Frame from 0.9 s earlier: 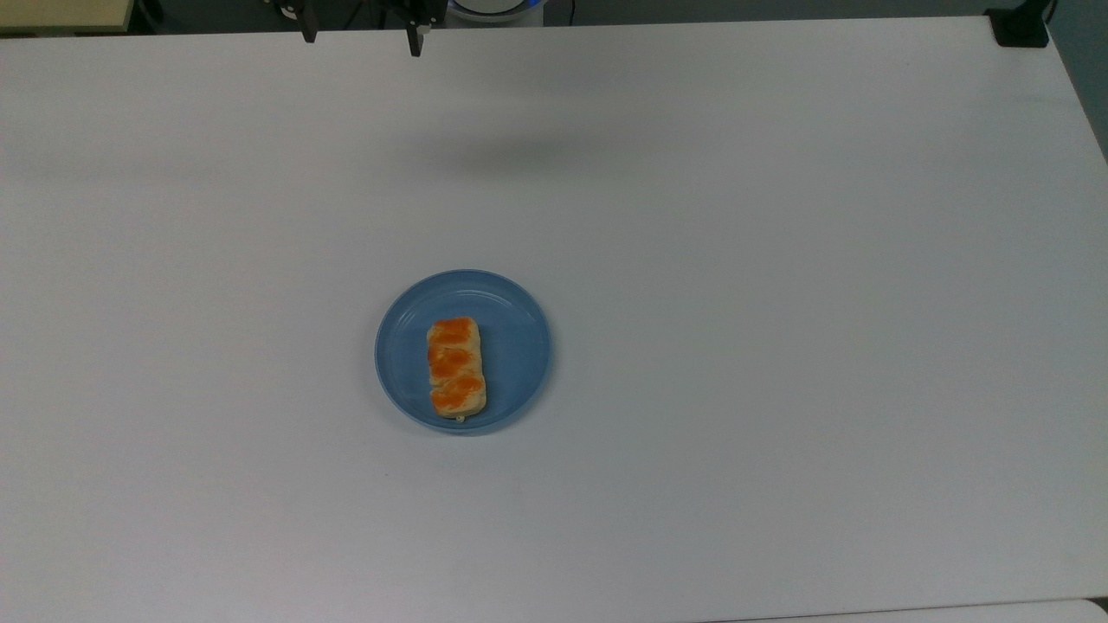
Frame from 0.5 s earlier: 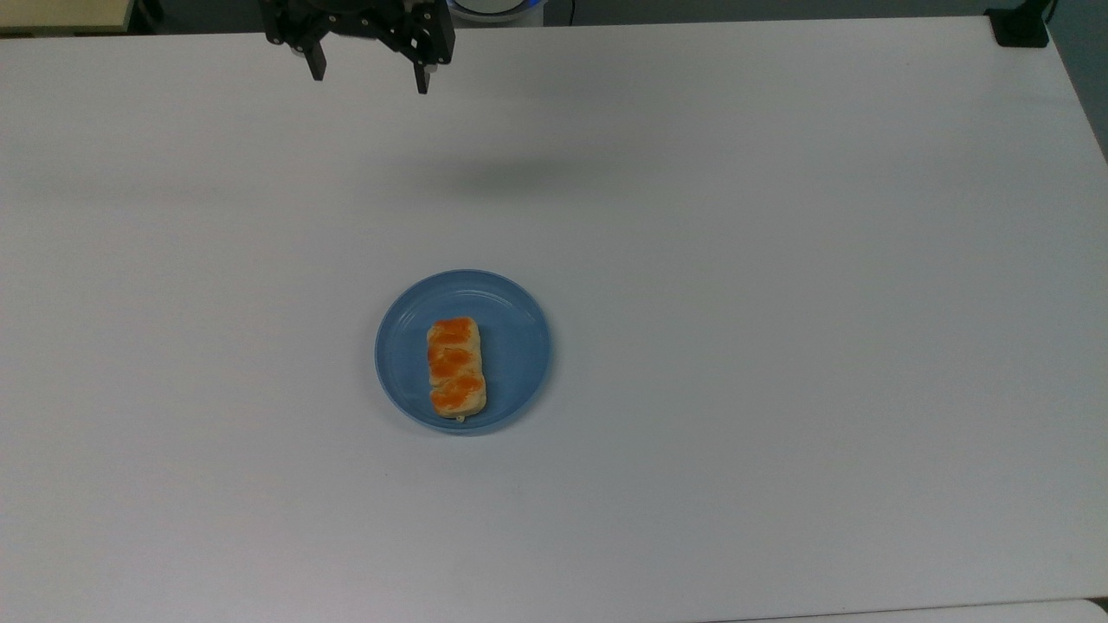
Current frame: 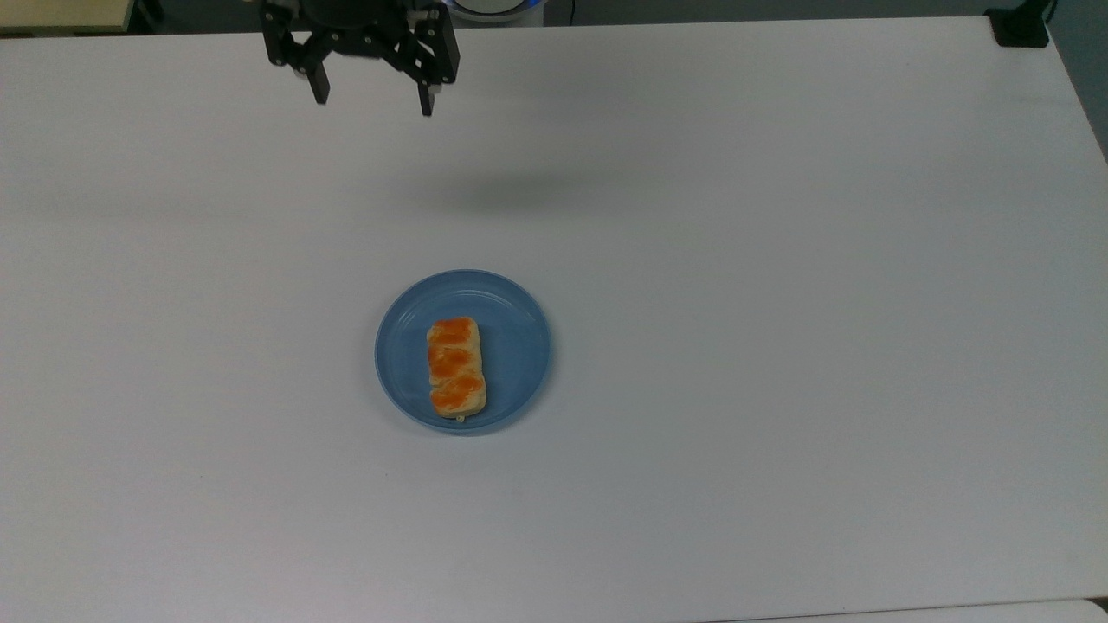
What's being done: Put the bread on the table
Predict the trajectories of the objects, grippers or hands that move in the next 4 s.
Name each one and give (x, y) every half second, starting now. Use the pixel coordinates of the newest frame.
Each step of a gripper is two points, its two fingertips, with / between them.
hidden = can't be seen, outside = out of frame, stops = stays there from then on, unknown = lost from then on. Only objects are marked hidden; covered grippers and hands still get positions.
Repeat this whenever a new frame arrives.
golden bread loaf: (457, 367) (457, 367) (457, 367) (457, 367) (446, 362) (351, 319) (214, 300) (221, 310) (223, 311)
gripper: (327, 97)/(423, 107) (378, 283)/(465, 295) (413, 344)/(496, 354) (433, 360)/(502, 365) (449, 364)/(480, 365) (330, 310)/(366, 310) (193, 292)/(232, 294) (178, 303)/(257, 313) (224, 154)/(320, 166)

